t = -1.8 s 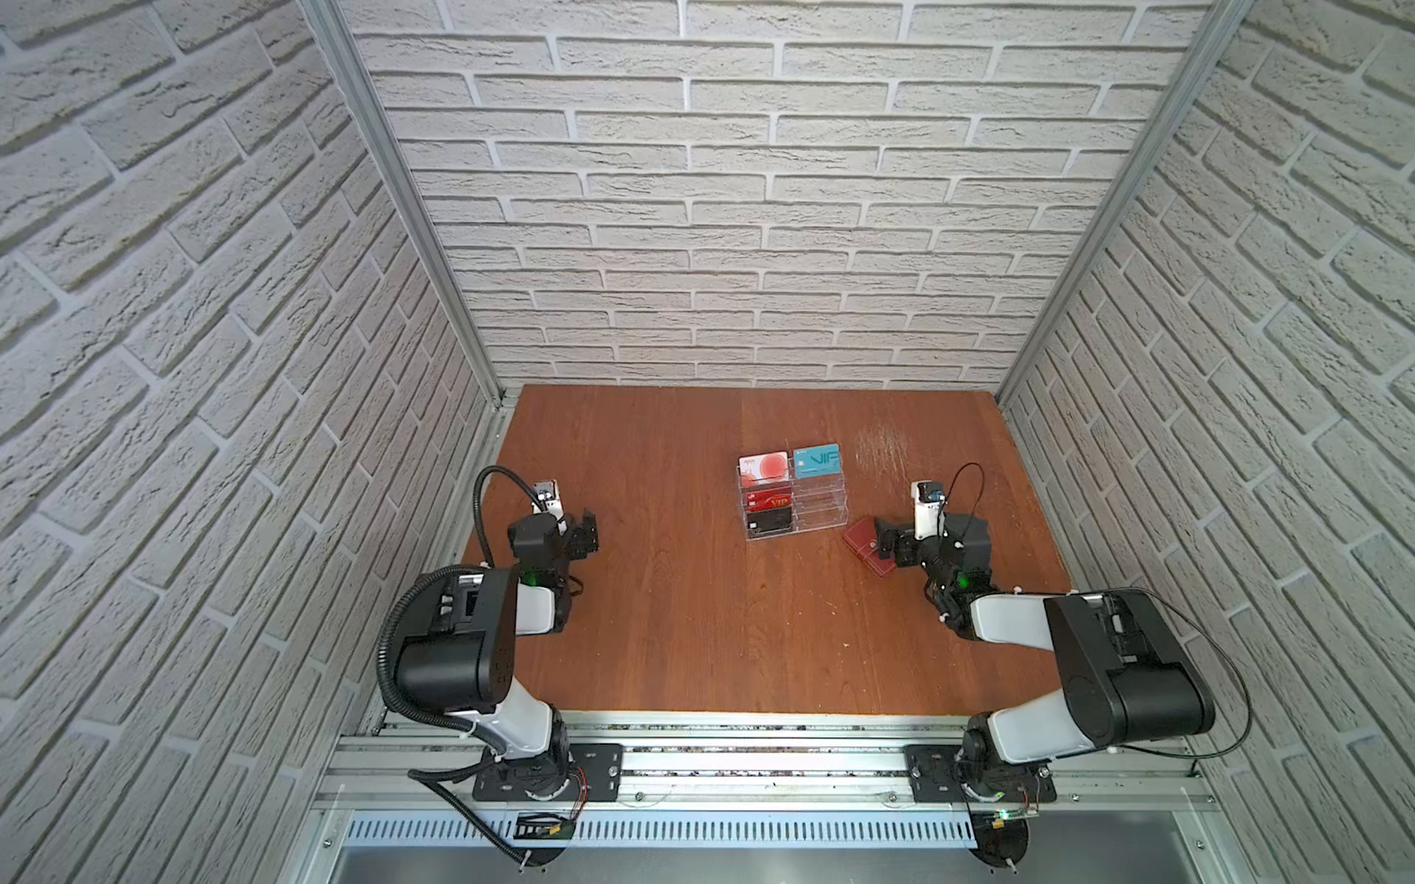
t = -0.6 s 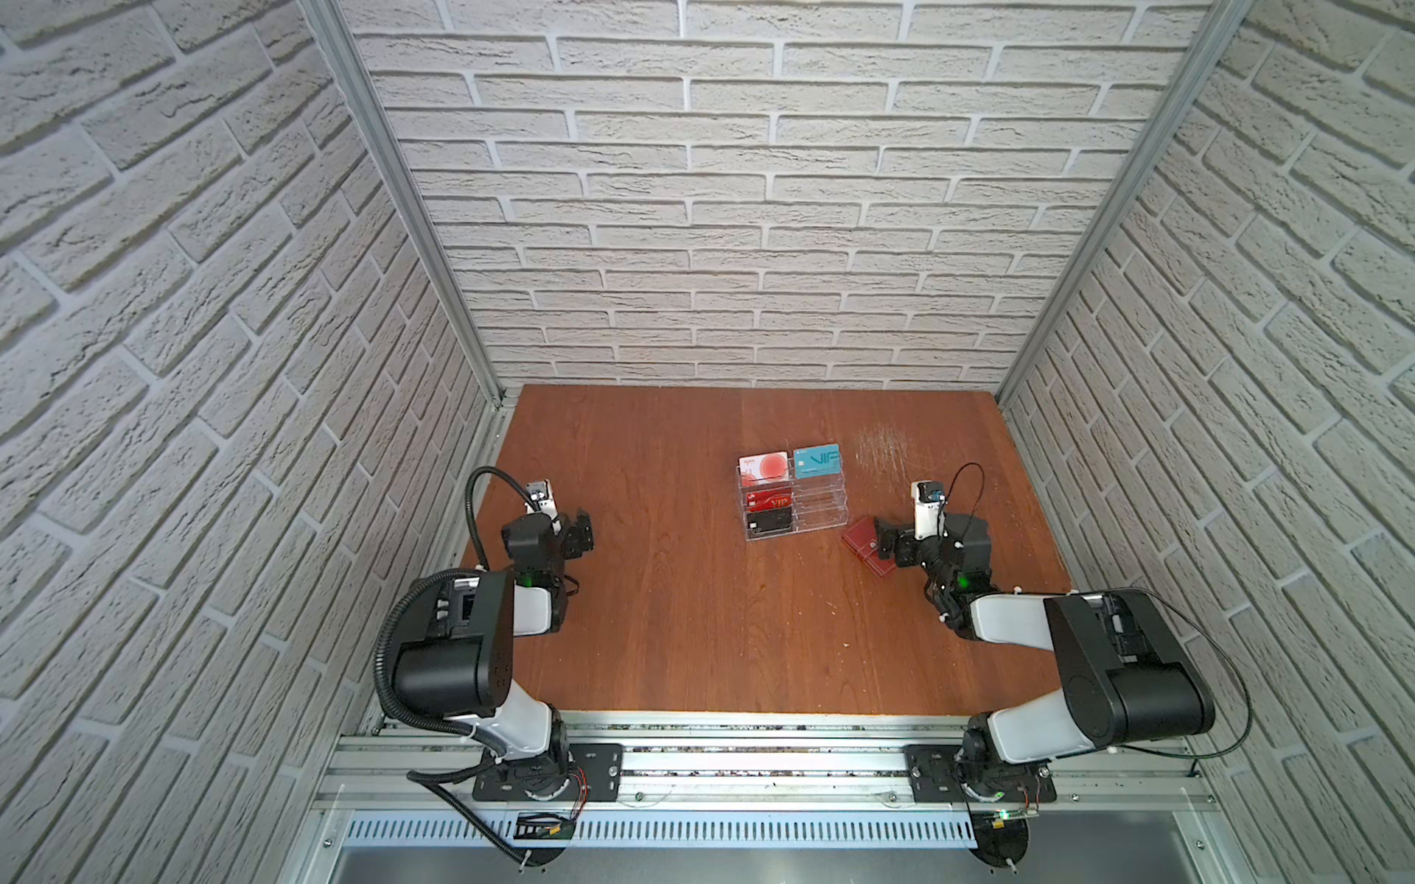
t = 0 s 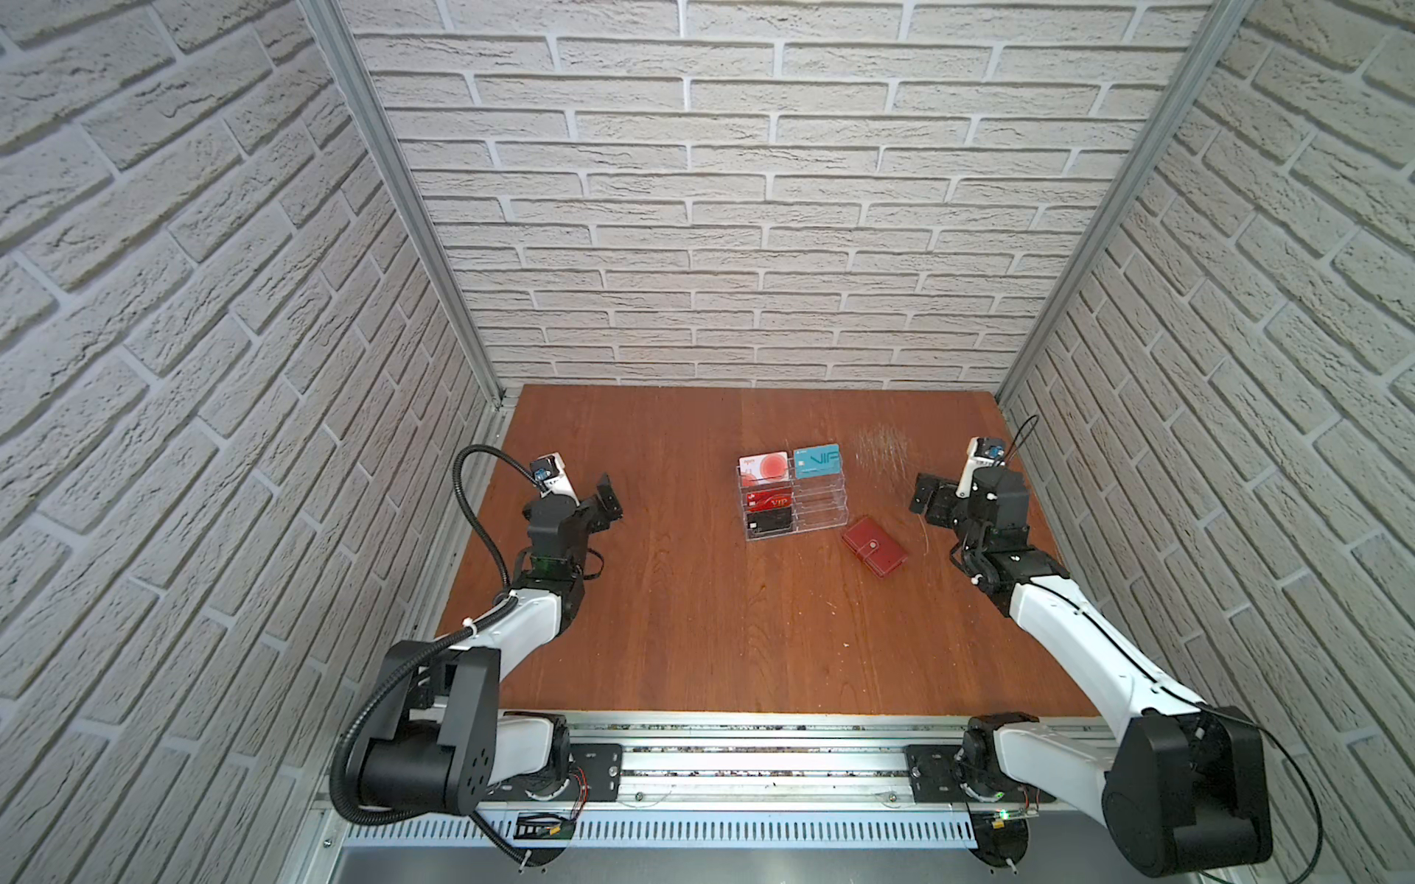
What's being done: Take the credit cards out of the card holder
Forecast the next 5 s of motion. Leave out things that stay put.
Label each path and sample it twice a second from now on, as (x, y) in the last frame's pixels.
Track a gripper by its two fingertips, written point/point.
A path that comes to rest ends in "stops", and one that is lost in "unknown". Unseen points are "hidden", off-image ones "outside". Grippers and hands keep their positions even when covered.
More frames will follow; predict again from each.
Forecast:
clear acrylic card stand: (792, 493) (792, 493) (792, 493) (767, 494) (744, 497) stops
left gripper: (604, 475)/(619, 508) (689, 477)/(703, 499) (732, 480)/(745, 497) (710, 480)/(724, 499) (699, 480)/(714, 496) (704, 460)/(721, 474) (705, 460)/(720, 476) (713, 480)/(728, 499) (764, 514)/(766, 540) (812, 535)/(806, 566) (822, 547)/(815, 581)
right gripper: (920, 475)/(911, 508) (860, 481)/(862, 508) (819, 486)/(829, 510) (785, 486)/(798, 509) (761, 488)/(775, 510) (759, 487)/(771, 509) (761, 492)/(770, 514) (792, 494)/(795, 518) (867, 519)/(859, 550) (889, 524)/(879, 555) (868, 512)/(860, 541)

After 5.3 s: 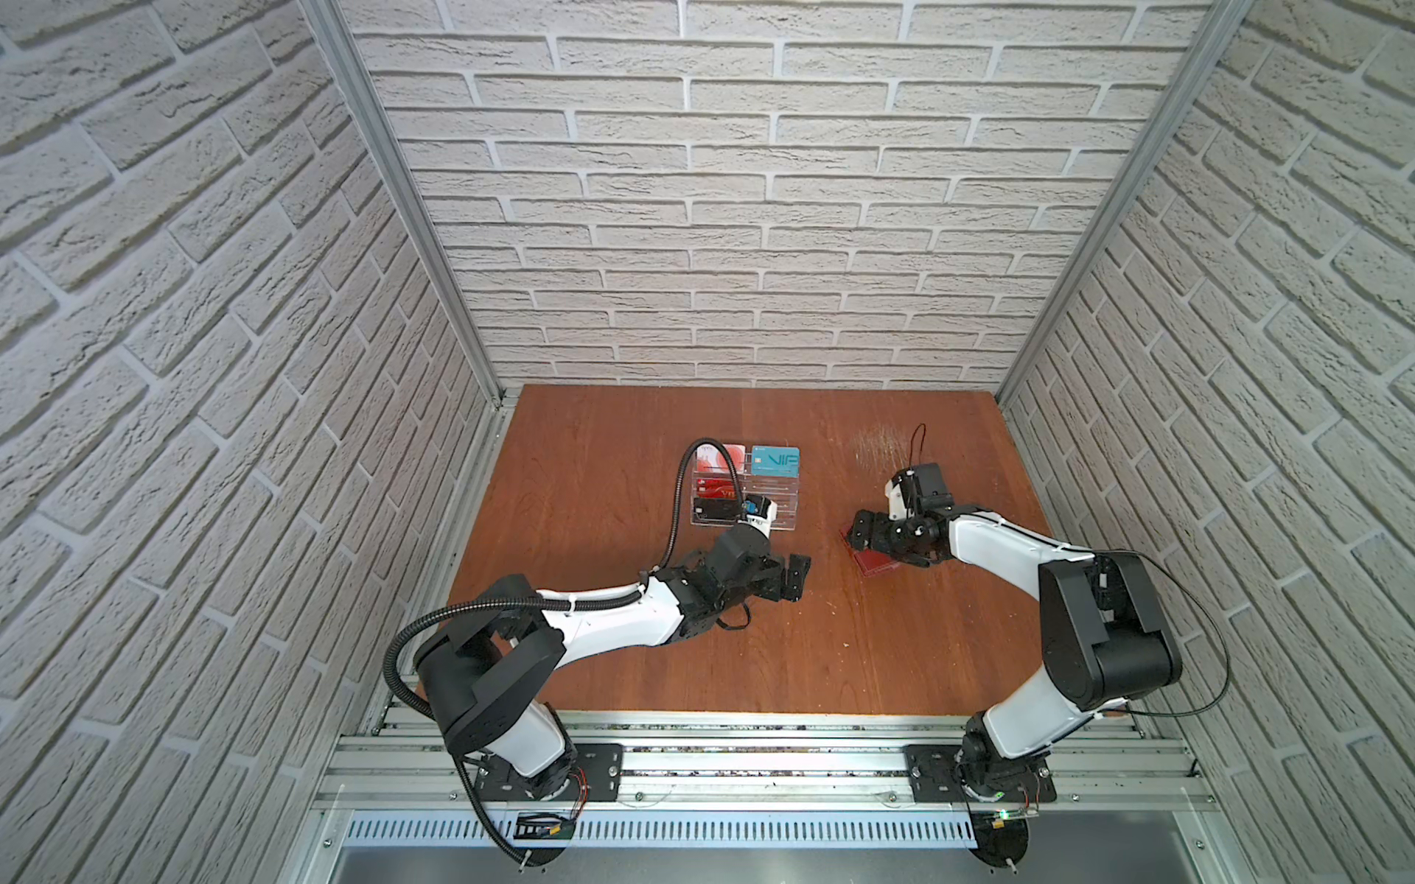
red card holder: (873, 544) (863, 545) (848, 549) (824, 559) (798, 566) (798, 566) (798, 566) (794, 566) (783, 566) (772, 558) (765, 555)
left gripper: (809, 559)/(800, 594) (805, 545)/(796, 579) (800, 538)/(791, 571) (790, 547)/(782, 581) (778, 552)/(774, 583) (776, 550)/(781, 577) (785, 541)/(794, 566) (785, 537)/(794, 559) (779, 531)/(790, 550) (771, 524)/(781, 541) (766, 524)/(775, 539)
right gripper: (856, 515)/(849, 544) (854, 502)/(845, 529) (844, 501)/(834, 528) (815, 524)/(806, 553) (795, 534)/(787, 561) (814, 539)/(805, 561) (811, 544)/(803, 564) (800, 546)/(796, 566) (792, 548)/(790, 568) (782, 548)/(783, 566) (771, 549)/(776, 568)

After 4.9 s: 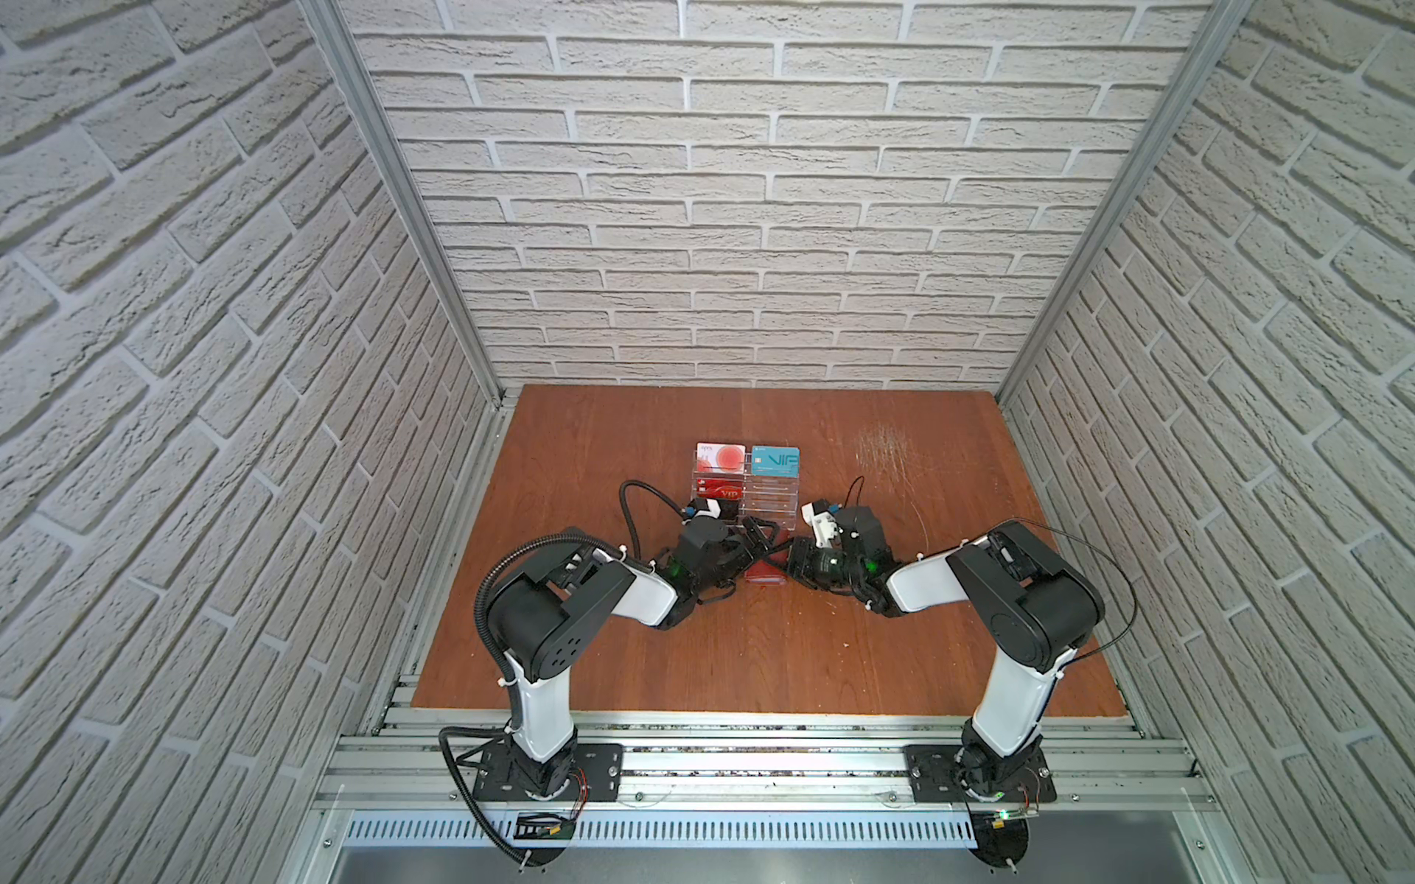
red card holder: (765, 555) (763, 555) (761, 557) (765, 553) (779, 533) (790, 527) (795, 528) (800, 528) stops
right gripper: (772, 548)/(776, 568) (767, 550)/(774, 568) (767, 555)/(772, 564) (770, 551)/(775, 560) (785, 532)/(789, 543) (795, 529)/(799, 538) (800, 530)/(803, 540) (805, 530)/(807, 541) stops

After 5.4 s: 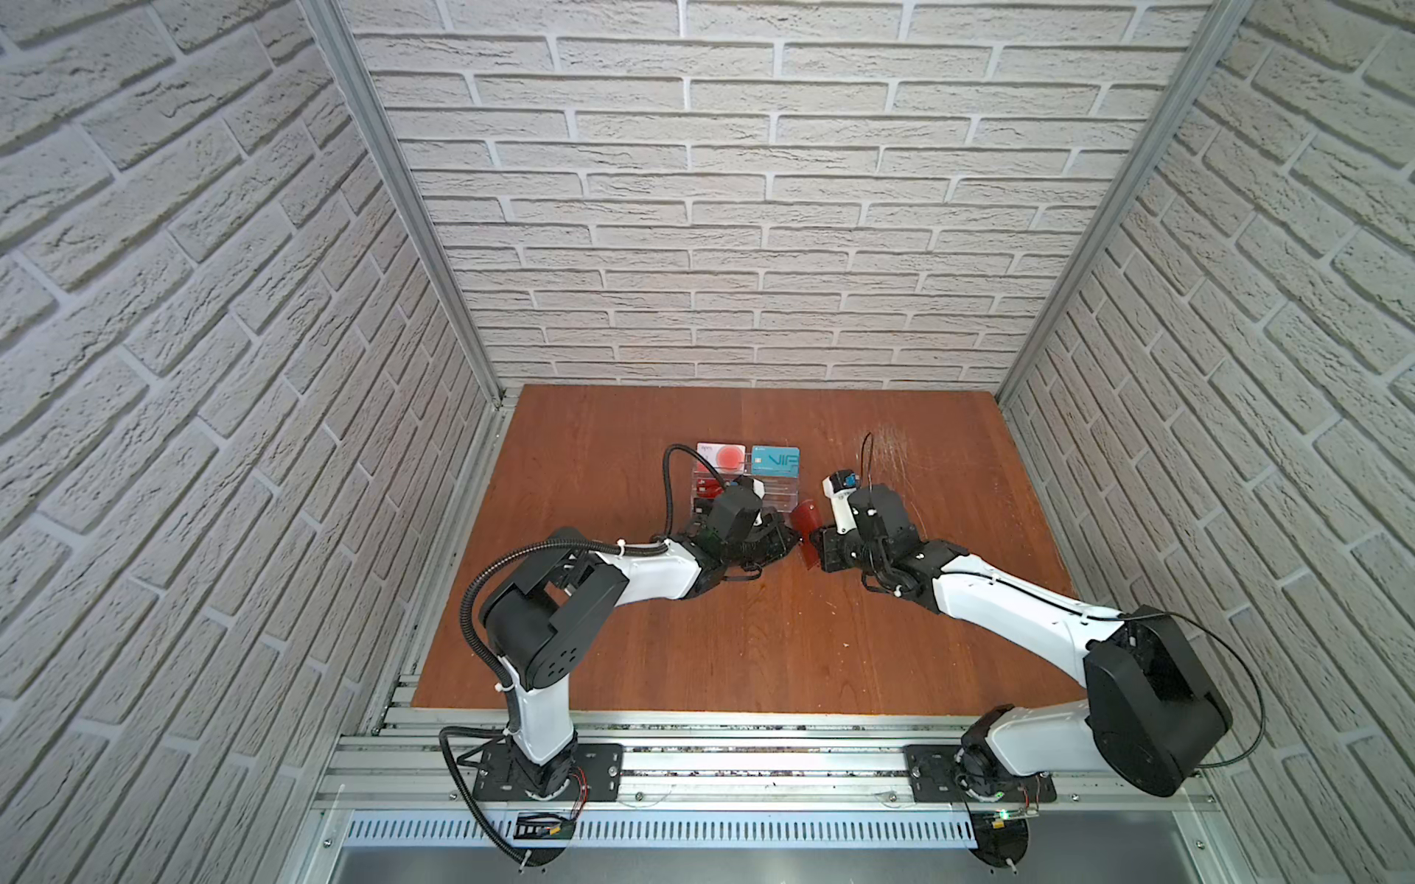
red card holder: (807, 533) (803, 539) (796, 544) (792, 554) (790, 557) (789, 557) stops
left gripper: (796, 530)/(798, 539) (789, 539)/(792, 548) (779, 550)/(779, 560) (770, 557)/(770, 570) (770, 559)/(770, 572) (772, 561)/(772, 572) (770, 561)/(770, 571) (767, 561)/(767, 570) stops
right gripper: (811, 535)/(814, 544) (807, 541)/(809, 550) (802, 543)/(804, 554) (797, 553)/(799, 564) (794, 557)/(797, 568) (794, 557)/(796, 568) (789, 560)/(791, 570) (785, 561)/(787, 570) (785, 565)/(787, 582) (781, 561)/(783, 583) (769, 563)/(771, 583)

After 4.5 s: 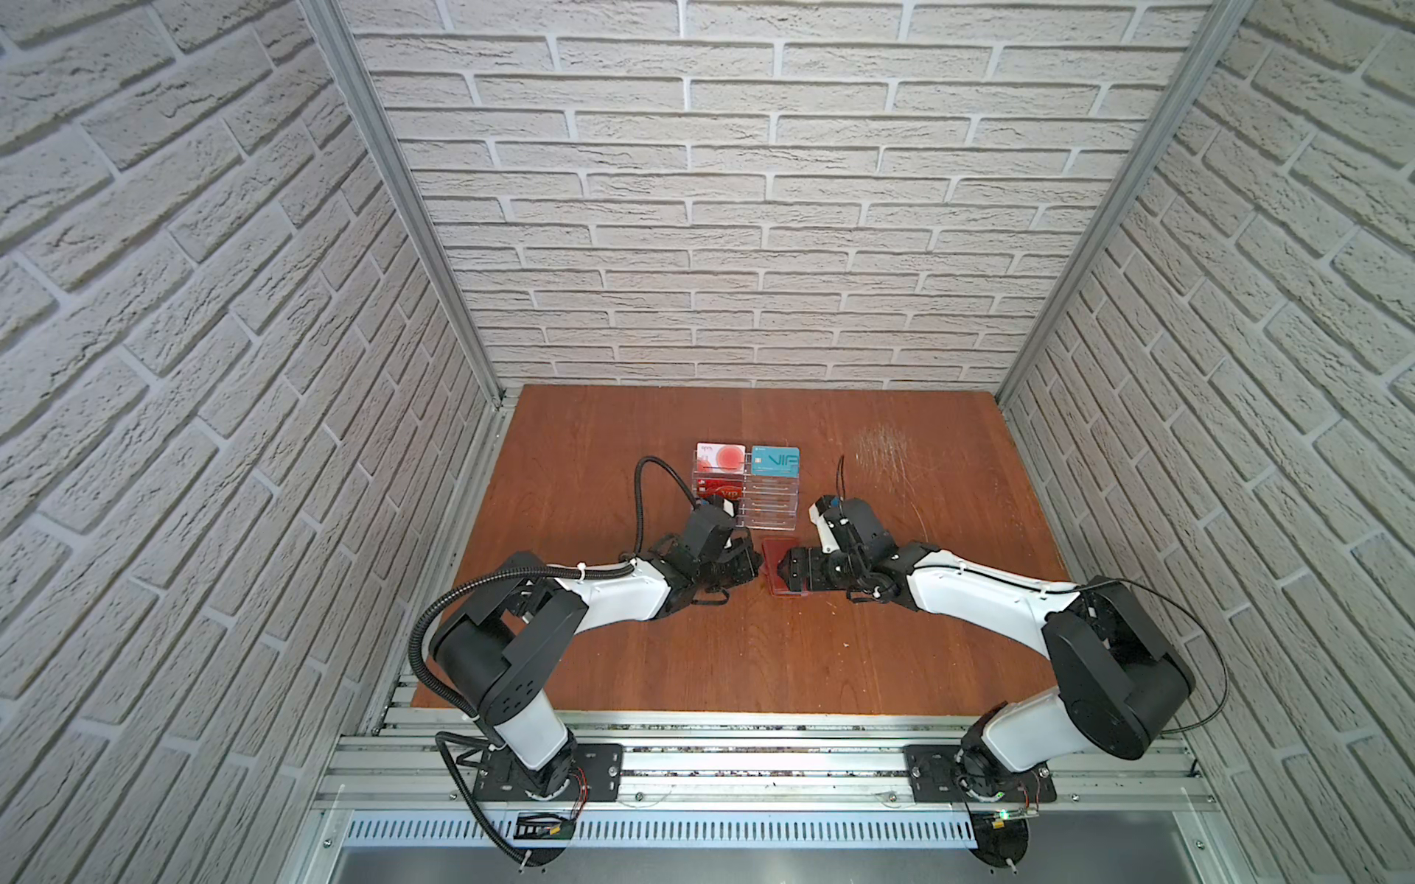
left gripper: (761, 557)/(761, 566) (759, 555)/(759, 564) (753, 559)/(753, 567) (746, 561)/(746, 570) (742, 561)/(742, 570) (739, 563)/(739, 572) (736, 568)/(736, 576) (731, 570)/(731, 579) (728, 570)/(728, 579) stops
right gripper: (781, 561)/(783, 583) (769, 563)/(771, 583) (771, 562)/(773, 582) (777, 558)/(780, 577) (796, 554)/(799, 574) (818, 556)/(820, 578) (816, 549)/(818, 568) (805, 551)/(809, 568) (803, 565)/(809, 583) (787, 552)/(793, 568) (776, 562)/(782, 579)

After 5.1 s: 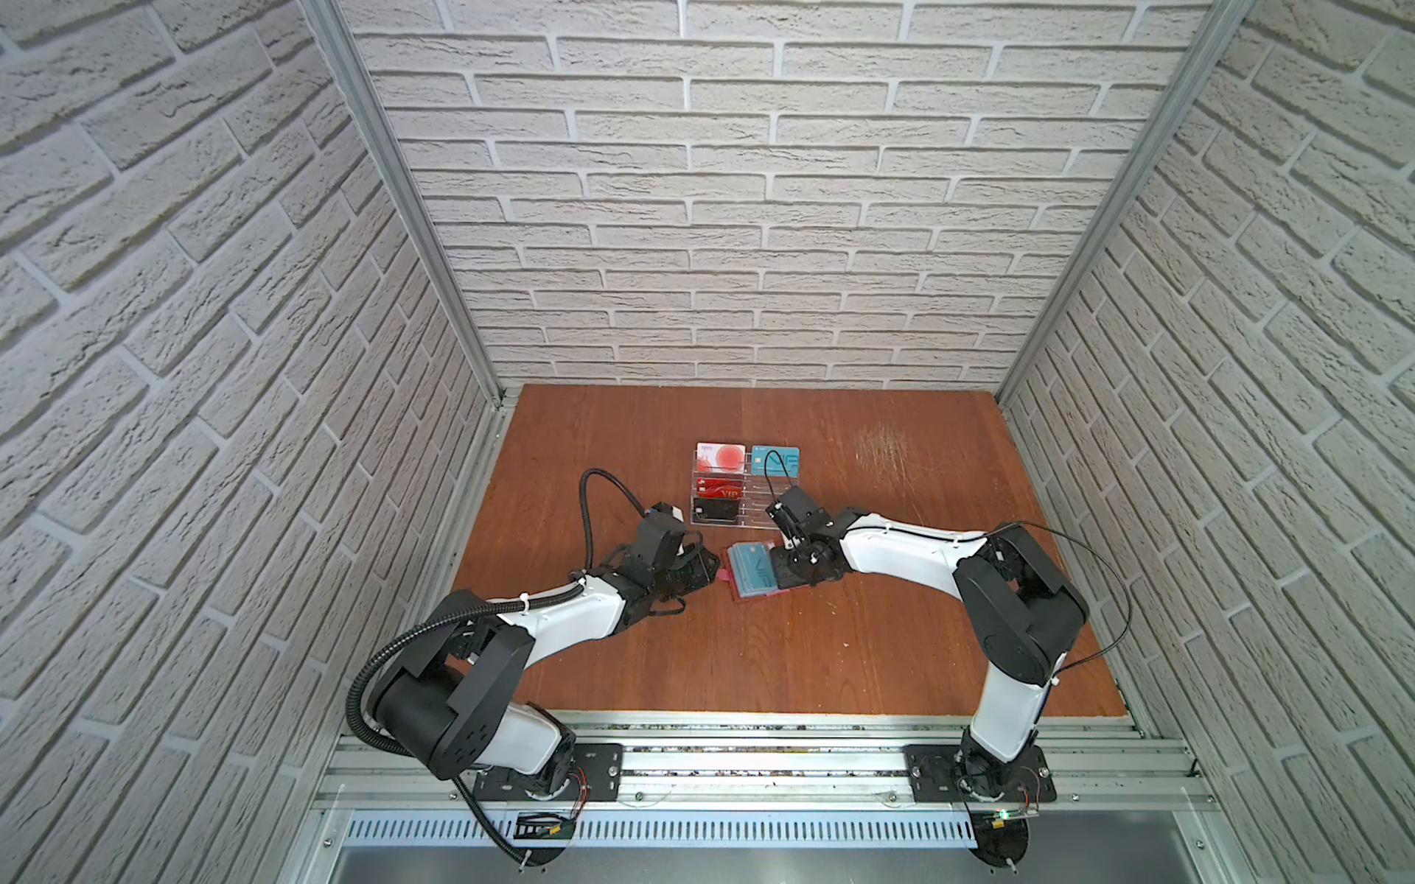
left gripper: (719, 561)/(719, 577) (730, 526)/(734, 544) (761, 525)/(765, 541) (759, 531)/(763, 545) (752, 532)/(753, 550) (745, 533)/(743, 555) (747, 533)/(741, 555) stops

